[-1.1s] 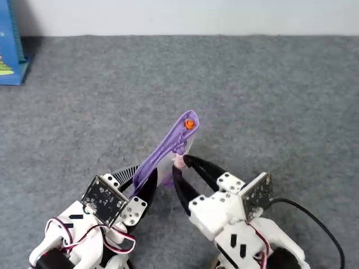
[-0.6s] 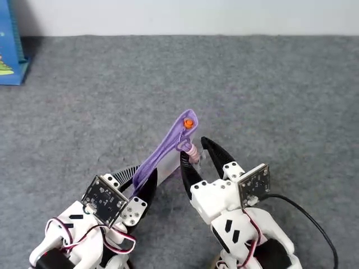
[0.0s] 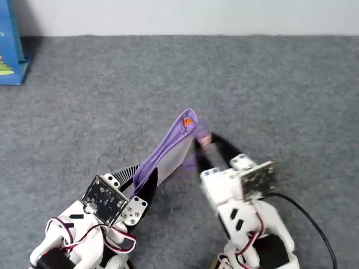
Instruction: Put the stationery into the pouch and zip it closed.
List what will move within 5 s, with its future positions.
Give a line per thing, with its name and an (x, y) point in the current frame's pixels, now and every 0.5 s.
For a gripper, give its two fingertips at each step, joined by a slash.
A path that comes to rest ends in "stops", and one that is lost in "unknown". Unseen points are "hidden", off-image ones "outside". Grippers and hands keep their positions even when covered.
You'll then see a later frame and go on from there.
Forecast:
purple mesh zipper pouch: (165, 155) (168, 157) (172, 158) (152, 142) (129, 128) (125, 126) stops
left gripper: (146, 165)/(156, 168) (148, 164)/(158, 168) (150, 163)/(161, 168) (110, 136)/(141, 139) (71, 125)/(111, 121) (81, 134)/(97, 132) (95, 146)/(99, 146) (102, 157)/(105, 158) (104, 162)/(107, 163) (103, 163)/(107, 164) (109, 174)/(113, 175)
right gripper: (195, 139)/(211, 133) (211, 138)/(228, 131) (227, 136)/(244, 129) (211, 150)/(240, 140) (205, 155)/(237, 146) (221, 158)/(235, 155) (224, 171)/(229, 170) (220, 180)/(224, 178) (220, 180)/(224, 179) (220, 180)/(224, 179) (225, 194)/(229, 192)

